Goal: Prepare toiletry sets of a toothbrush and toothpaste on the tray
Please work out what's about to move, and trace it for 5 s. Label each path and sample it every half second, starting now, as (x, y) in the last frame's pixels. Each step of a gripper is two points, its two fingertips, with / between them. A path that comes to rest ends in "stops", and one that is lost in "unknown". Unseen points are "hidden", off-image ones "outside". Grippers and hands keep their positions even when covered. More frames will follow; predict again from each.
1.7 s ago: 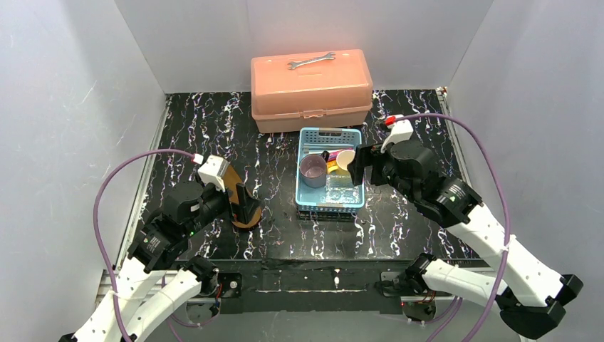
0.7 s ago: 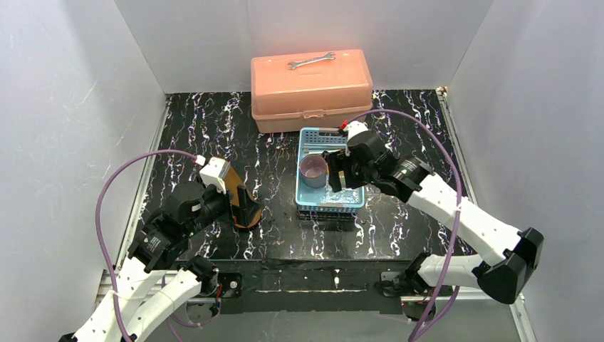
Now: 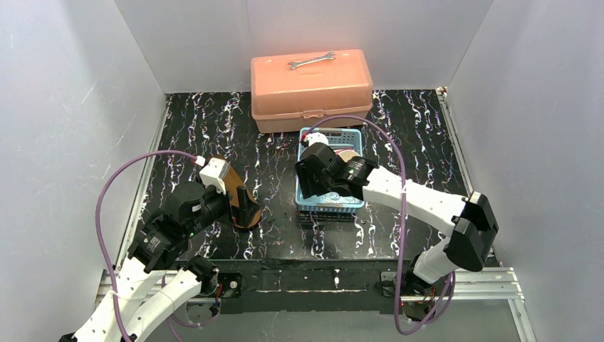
blue plastic basket: (330, 169) (330, 169) (330, 169) (331, 171) (332, 173) (318, 178) (301, 179) (294, 173) (296, 164) (301, 154) (303, 152)
purple mug: hidden hidden (313, 170) hidden hidden hidden hidden hidden (300, 171) (305, 162) (307, 160)
yellow mug: (346, 162) (346, 162) (346, 162) (348, 161) (349, 161) (330, 162) (307, 160) (297, 153) (298, 144) (304, 135) (302, 133)
pink toothpaste tube: hidden hidden (329, 154) (328, 156) (326, 157) (305, 166) (283, 174) (275, 173) (277, 164) (283, 154) (282, 153)
yellow toothpaste tube: hidden hidden hidden hidden (328, 165) (311, 172) (292, 175) (286, 172) (287, 163) (293, 153) (293, 152)
white toothbrush: (328, 149) (328, 149) (328, 149) (326, 150) (323, 152) (299, 162) (275, 173) (268, 173) (270, 166) (276, 155) (275, 155)
right gripper: (305, 197)/(299, 176) (298, 196)/(297, 181) (293, 195)/(294, 185) (300, 200)/(302, 192) (307, 206)/(311, 200) (313, 214)/(317, 208) (318, 214)/(322, 208) (323, 202)/(326, 195) (328, 190)/(330, 183) (331, 180)/(333, 173) (333, 176)/(335, 169)

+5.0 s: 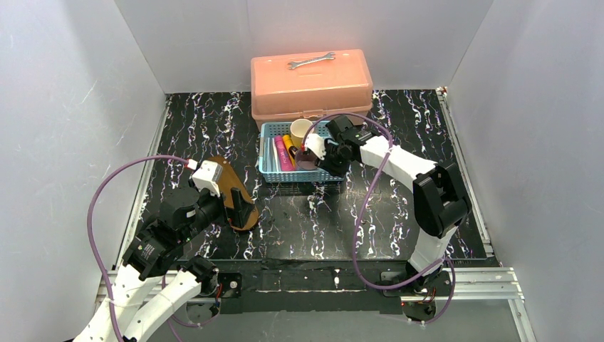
oval wooden tray: (230, 193) (230, 193) (230, 193) (230, 193) (230, 193) (230, 193) (230, 193) (230, 193) (230, 193) (228, 198) (236, 211)
left gripper: (235, 189)/(253, 206) (234, 187)/(252, 204) (233, 185)/(251, 202) (228, 185)/(245, 201) (218, 187)/(236, 200) (216, 188)/(234, 200) stops
right gripper: (333, 176)/(335, 169) (331, 171)/(336, 168) (311, 184)/(320, 184) (281, 207)/(290, 210) (260, 219)/(269, 225) (254, 222)/(263, 227) (250, 224)/(258, 229) (249, 224)/(256, 228) (249, 224)/(255, 228) (255, 226)/(261, 229) (272, 225)/(278, 228)

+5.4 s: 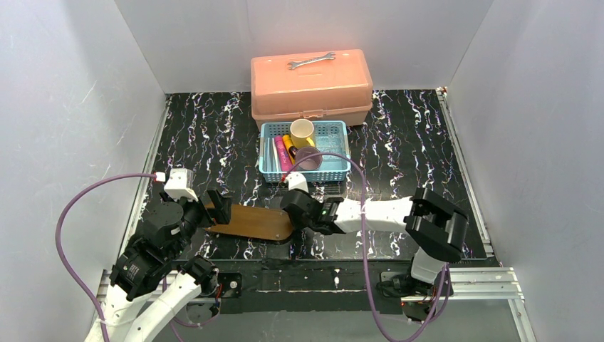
oval wooden tray: (245, 222) (277, 225) (279, 225) (279, 225) (279, 225) (279, 225) (281, 226) (291, 225) (300, 225) stops
right gripper: (289, 224)/(294, 227) (322, 218)/(327, 220) (341, 213)/(347, 216) (335, 216)/(342, 219) (327, 220)/(335, 223) (326, 219)/(332, 222) (327, 218)/(333, 221) (337, 221)/(342, 223) (345, 223)/(351, 226) (342, 214)/(348, 217) (328, 193)/(336, 196)

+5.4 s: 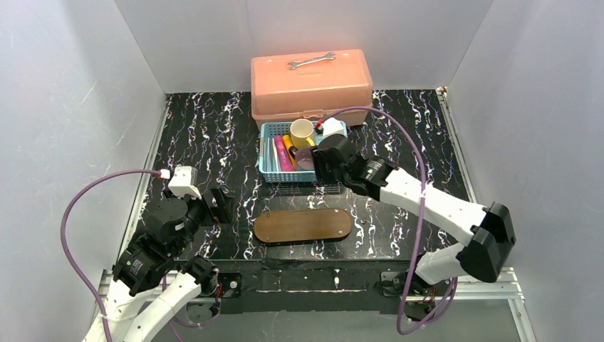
purple mug: (308, 159) (308, 159) (308, 159) (308, 159) (308, 158) (307, 158) (299, 159) (287, 182) (269, 207) (266, 221) (266, 222)
left gripper: (216, 187)/(234, 198) (217, 188)/(235, 199) (218, 188)/(236, 199) (218, 188)/(236, 199) (218, 188)/(236, 199) (218, 188)/(236, 199) (216, 187)/(234, 198) (202, 187)/(219, 199) (169, 193)/(196, 211) (157, 198)/(186, 215) (156, 198)/(185, 215)
right gripper: (318, 178)/(327, 181) (298, 171)/(309, 172) (292, 165)/(303, 165) (293, 166)/(302, 165) (294, 166)/(301, 166) (295, 165)/(299, 164) (289, 164)/(294, 164) (277, 186)/(282, 188) (259, 210)/(264, 213) (256, 224)/(261, 227) (256, 227)/(261, 229)

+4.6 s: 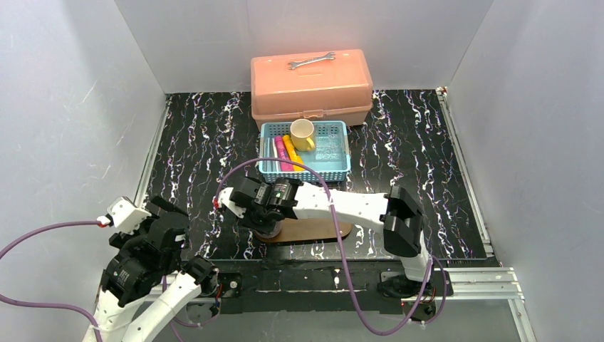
left gripper: (156, 198)/(185, 215) (156, 198)/(185, 215) (156, 198)/(185, 215) (156, 198)/(185, 215) (156, 198)/(185, 215) (156, 198)/(185, 215) (158, 197)/(187, 215) (169, 192)/(194, 213) (181, 189)/(202, 213) (191, 188)/(209, 214) (191, 188)/(209, 214)
right gripper: (256, 226)/(261, 229) (256, 227)/(261, 229) (256, 227)/(261, 230) (254, 227)/(263, 231) (254, 220)/(266, 226) (265, 197)/(278, 204) (282, 149)/(293, 156) (285, 136)/(297, 141) stops

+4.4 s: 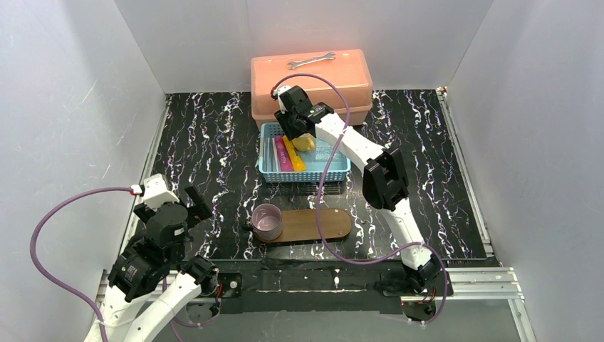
yellow mug: (302, 136) (302, 136) (302, 137) (302, 136) (304, 135) (321, 156) (332, 178) (335, 194) (339, 210) (341, 218) (341, 220)
right gripper: (289, 136)/(298, 138) (289, 137)/(297, 139) (290, 138)/(296, 139) (291, 138)/(295, 139) (291, 142)/(296, 144) (310, 165)/(314, 168) (322, 186)/(327, 189) (327, 200)/(332, 204) (332, 215)/(337, 218) (334, 222)/(339, 226) (333, 225)/(339, 228)

